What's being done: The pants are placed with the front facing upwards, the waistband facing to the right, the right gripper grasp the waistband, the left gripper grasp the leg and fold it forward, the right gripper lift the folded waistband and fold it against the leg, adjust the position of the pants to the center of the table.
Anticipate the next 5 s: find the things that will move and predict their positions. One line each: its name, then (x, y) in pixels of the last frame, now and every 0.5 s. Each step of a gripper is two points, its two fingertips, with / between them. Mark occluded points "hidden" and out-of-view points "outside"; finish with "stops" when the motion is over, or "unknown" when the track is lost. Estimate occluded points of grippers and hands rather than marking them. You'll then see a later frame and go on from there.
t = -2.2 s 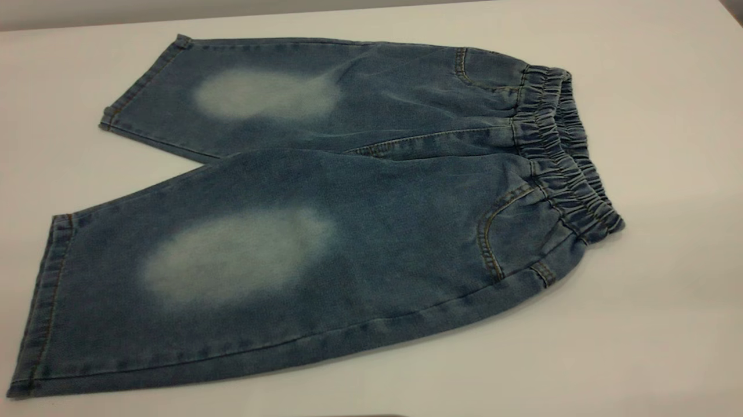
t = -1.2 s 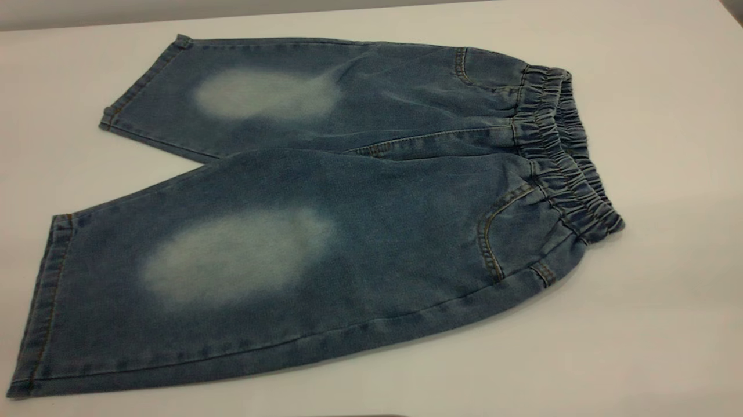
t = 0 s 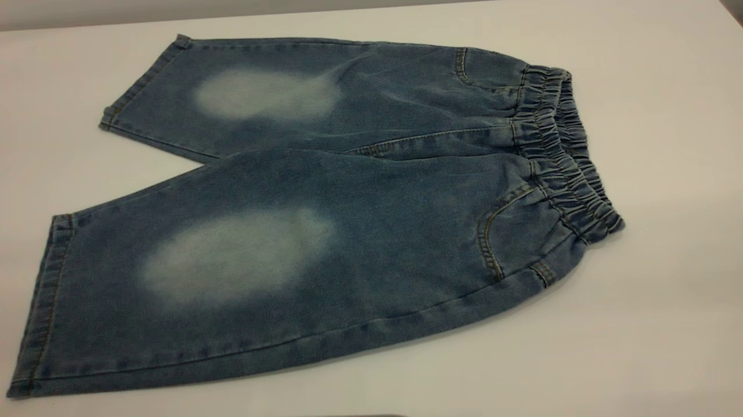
right gripper: outside outside outside (676, 209)/(740, 218) (634, 209)/(690, 224) (591, 210)/(639, 230) (558, 204)/(598, 230) (546, 204)/(581, 229) (549, 204)/(583, 228) (551, 201)/(581, 221) (553, 202)/(576, 217)

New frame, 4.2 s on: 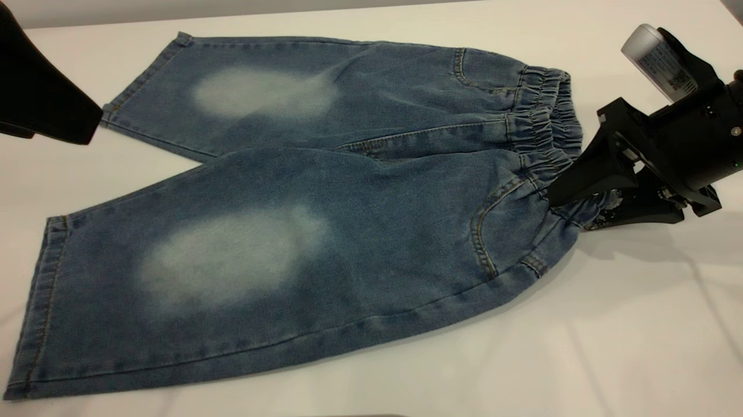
blue denim pants: (302, 202) (302, 202) (302, 202) (302, 202) (302, 202) (302, 201) (302, 200) (303, 199) (318, 194) (320, 152) (339, 138)
left gripper: outside outside outside (18, 363)/(11, 395) (24, 371)/(19, 391) (24, 367)/(20, 380) (15, 348)/(12, 359) (7, 330)/(5, 339) outside outside (43, 46)/(40, 55)
right gripper: (550, 200)/(584, 224) (552, 201)/(579, 219) (554, 202)/(573, 215) (556, 203)/(569, 212) (555, 203)/(568, 212) (555, 200)/(567, 209) (555, 194)/(566, 203) (557, 189)/(567, 197) (592, 181)/(603, 191) (604, 148)/(614, 158) (594, 98)/(603, 108)

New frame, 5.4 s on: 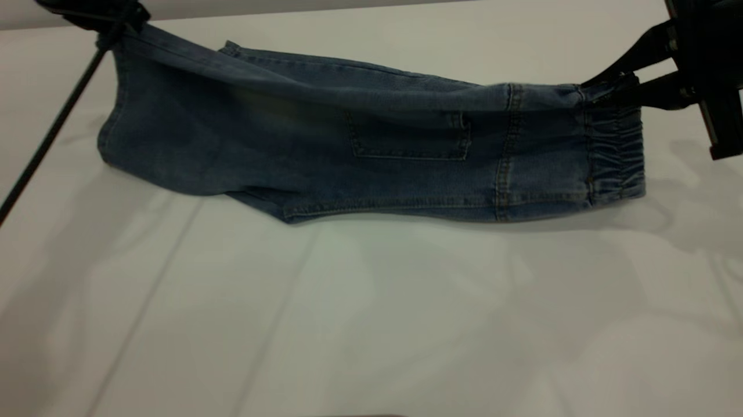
blue denim pants: (355, 137) (369, 137) (383, 131) (387, 129) (391, 128) (392, 127) (392, 127) (393, 127) (390, 124) (390, 122) (405, 125)
left gripper: (125, 30)/(121, 36) (183, 41)/(178, 46) (212, 42)/(207, 45) (205, 31)/(184, 28) (198, 19)/(162, 11) (191, 15)/(148, 4) (183, 14)/(139, 3) (180, 15)/(134, 4) (291, 74)/(255, 72) (429, 158)/(413, 163) (443, 150)/(422, 154)
right gripper: (583, 89)/(591, 100) (585, 106)/(592, 116) (592, 90)/(599, 101) (578, 74)/(590, 101) (563, 58)/(581, 101) (564, 70)/(591, 122) (575, 102)/(613, 157) (588, 134)/(635, 188) (602, 102)/(618, 115) (585, 22)/(599, 30) outside

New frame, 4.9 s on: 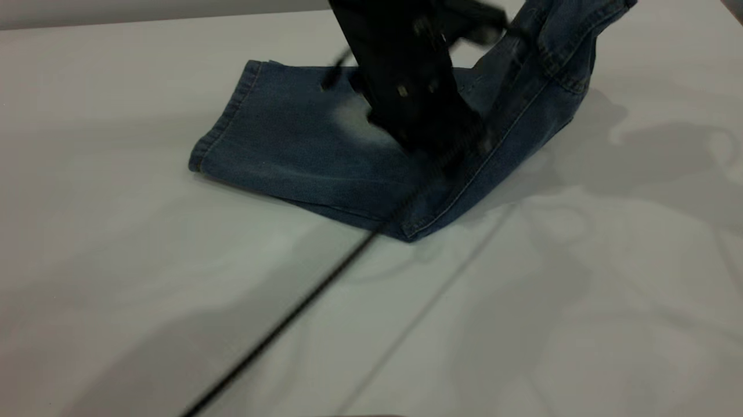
blue denim pants: (406, 125) (396, 125) (385, 125) (375, 125) (362, 128) (349, 137) (343, 140) (341, 139) (341, 139) (348, 139) (357, 139)
left gripper: (460, 153)/(441, 160) (354, 135)/(323, 125) (299, 121)/(262, 102) (301, 116)/(262, 96) outside outside outside outside outside outside outside
right gripper: outside outside outside outside outside (279, 72)/(290, 79) (243, 76)/(276, 77) (215, 46)/(281, 42) (196, 43)/(277, 54) (218, 79)/(298, 94) (259, 121)/(336, 130)

